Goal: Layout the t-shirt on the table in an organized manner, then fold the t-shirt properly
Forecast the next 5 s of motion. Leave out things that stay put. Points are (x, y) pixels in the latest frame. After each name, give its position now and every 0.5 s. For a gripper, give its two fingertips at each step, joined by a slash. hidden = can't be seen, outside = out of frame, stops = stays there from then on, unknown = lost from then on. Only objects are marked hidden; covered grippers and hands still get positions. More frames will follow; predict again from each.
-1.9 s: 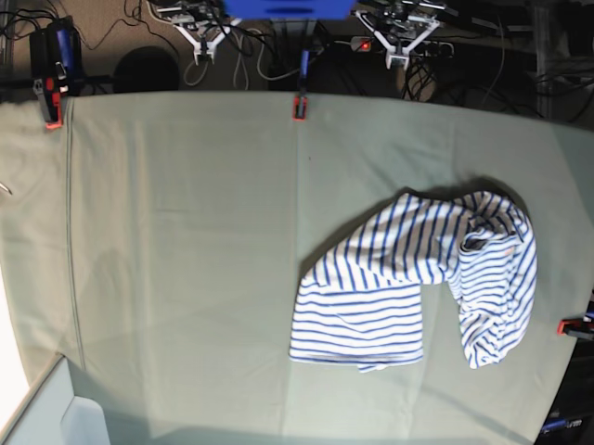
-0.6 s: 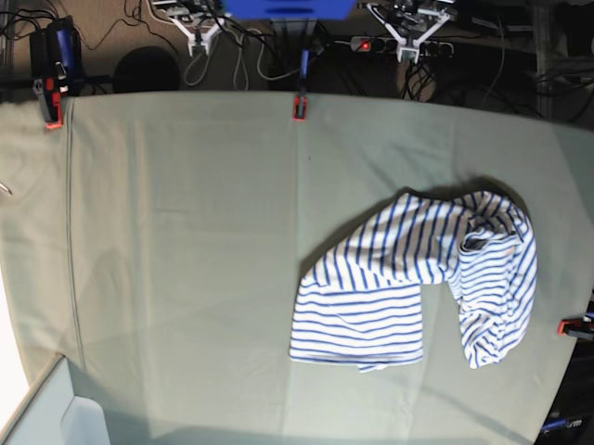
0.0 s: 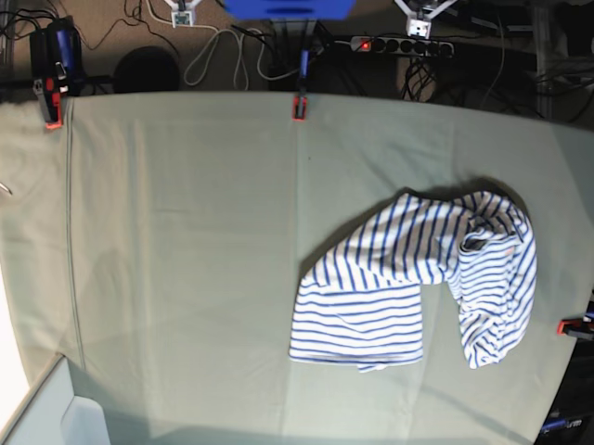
blue and white striped t-shirt: (423, 278) (423, 278) (423, 278) (423, 278) (423, 278) (423, 278) (423, 278) (423, 278) (423, 283) (427, 291) (428, 292)
robot's left gripper: (410, 8)/(409, 8) (440, 22)/(440, 22) (478, 76)/(478, 76) (533, 175)/(516, 180) (550, 211)/(527, 226) (582, 168)/(562, 184) (546, 218)/(524, 235) (516, 242)/(497, 260) (519, 274)/(517, 277) (507, 356)/(504, 359) (517, 358)/(493, 381)
robot's right gripper: outside (165, 4)/(164, 4) (125, 56)/(124, 56) (123, 137)/(121, 137) (177, 200)/(149, 207) (306, 244)/(273, 265) (303, 238)/(273, 259) (276, 213)/(246, 234) (274, 222)/(244, 244) (305, 287)/(273, 308) (332, 272)/(298, 299)

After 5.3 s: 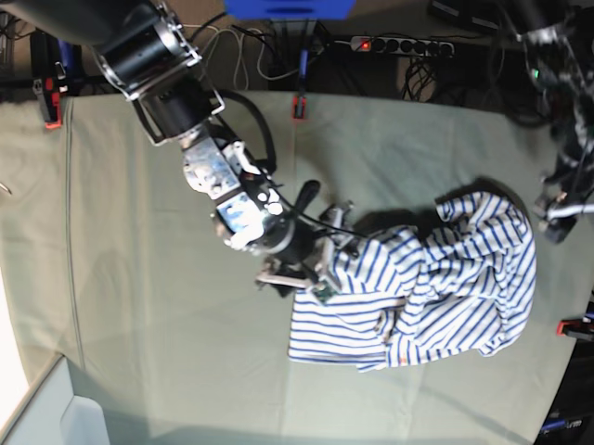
blue and white striped t-shirt: (427, 290) (428, 290) (427, 290) (427, 289) (427, 289) (405, 286) (367, 280) (332, 274) (330, 274) (332, 271) (355, 258)
robot's left gripper: (570, 218)/(551, 243) (582, 169)/(568, 195) (581, 169)/(567, 195) (552, 187)/(536, 212) (556, 184)/(540, 209) (552, 180)/(536, 205) (546, 182)/(530, 207) (479, 202)/(456, 221) (482, 237)/(459, 258) (476, 235)/(474, 237) (551, 192)/(550, 193)
robot's right gripper: (347, 256)/(316, 280) (335, 248)/(322, 257) (321, 279)/(320, 280) (251, 315)/(246, 318) (343, 250)/(312, 268) (326, 275)/(324, 276) (205, 304)/(203, 305) (130, 293)/(128, 293) (141, 260)/(113, 263) (142, 259)/(112, 262) (192, 257)/(153, 266)

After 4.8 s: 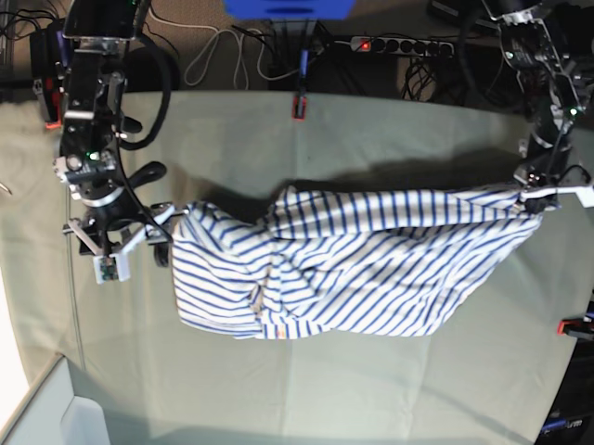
blue and white striped t-shirt: (345, 260) (369, 256) (368, 256) (369, 255) (342, 242) (334, 239) (337, 261) (313, 311) (277, 311) (278, 318) (290, 309)
robot's left gripper: (534, 207)/(533, 209) (560, 187)/(559, 189) (559, 187)/(558, 189) (585, 233)/(584, 235) (549, 203)/(548, 205) (525, 171)/(524, 173) (573, 302)/(572, 304) outside outside outside outside
robot's right gripper: (162, 261)/(127, 264) (276, 242)/(237, 261) (288, 226)/(267, 236) (220, 335)/(217, 336) (161, 262)/(157, 263) (163, 213)/(159, 214) (218, 233)/(215, 234) (255, 225)/(251, 226) (230, 232)/(226, 233) (267, 237)/(263, 239) (260, 231)/(256, 233)

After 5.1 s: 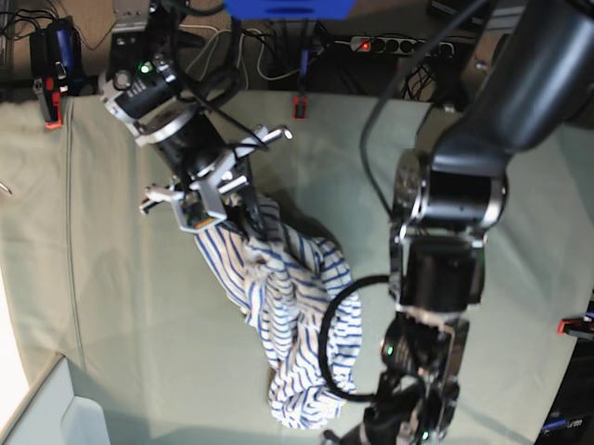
blue and white striped t-shirt: (292, 306) (294, 307) (304, 310) (327, 314) (350, 319) (383, 300) (419, 275) (441, 258) (441, 256) (441, 256) (431, 261)
robot's left gripper: outside (388, 326)/(359, 338) (362, 261)/(337, 276) (350, 269)/(349, 270) (451, 325)/(450, 326) (580, 367)/(580, 368) outside outside/(592, 310) outside outside outside/(592, 167)
robot's right gripper: (260, 232)/(256, 234) (228, 256)/(224, 258) (221, 255)/(217, 256) (221, 254)/(217, 256) (241, 246)/(237, 248) (401, 171)/(398, 174) (433, 121)/(419, 140) (366, 167)/(342, 192) (327, 244)/(304, 261) (315, 282)/(291, 288) (320, 276)/(318, 276)

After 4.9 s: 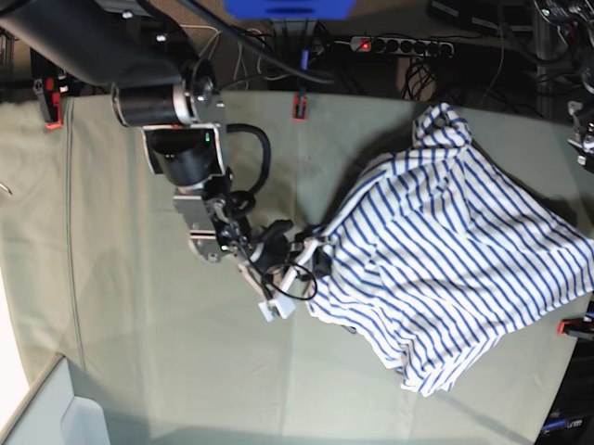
blue and white striped t-shirt: (443, 256) (385, 283) (239, 271) (229, 269) (218, 268) (259, 255) (309, 268) (320, 329) (307, 405) (296, 397) (305, 319)
robot's left gripper: outside/(592, 166) (574, 162)/(562, 181) (419, 206)/(397, 217) (357, 182)/(336, 192) (342, 202)/(340, 203) (554, 187)/(554, 189) (568, 157)/(568, 159) (541, 369)/(540, 371) outside outside (536, 252)/(535, 253)
robot's right gripper: (323, 268)/(314, 270) (187, 325)/(186, 324) (29, 290)/(28, 289) (11, 249)/(10, 248) (18, 229)/(16, 229) (80, 214)/(79, 214) (93, 237)/(91, 237) (62, 384)/(60, 384) outside (48, 434)/(46, 433) (123, 236)/(121, 236)

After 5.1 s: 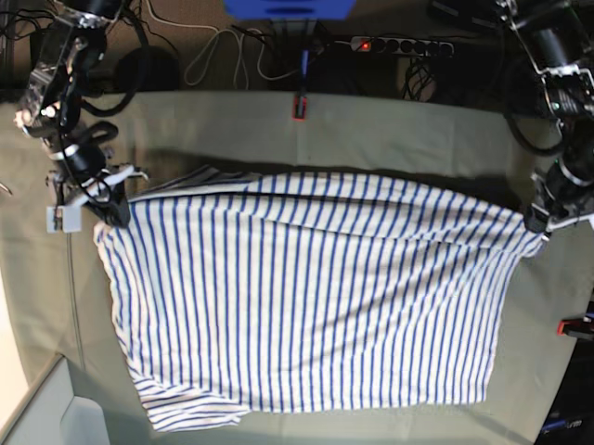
blue and white striped t-shirt: (308, 297) (311, 287) (314, 284) (314, 284) (314, 284) (309, 275) (304, 267) stops
robot's left gripper: (534, 228)/(534, 230) (550, 211)/(549, 213) (550, 217)/(545, 243) (568, 197)/(567, 224) (567, 190)/(565, 216) (568, 191)/(566, 218) (535, 173)/(531, 203) (534, 176)/(531, 206) (558, 197)/(550, 228) (535, 199)/(530, 219) (534, 208)/(534, 210)
robot's right gripper: (123, 222)/(121, 222) (119, 220)/(117, 220) (101, 248)/(75, 248) (128, 179)/(104, 179) (148, 205)/(126, 204) (117, 155)/(116, 155) (127, 112)/(125, 112) (128, 110)/(126, 110) (128, 110)/(126, 110) (128, 116)/(125, 116) (127, 123)/(125, 124)

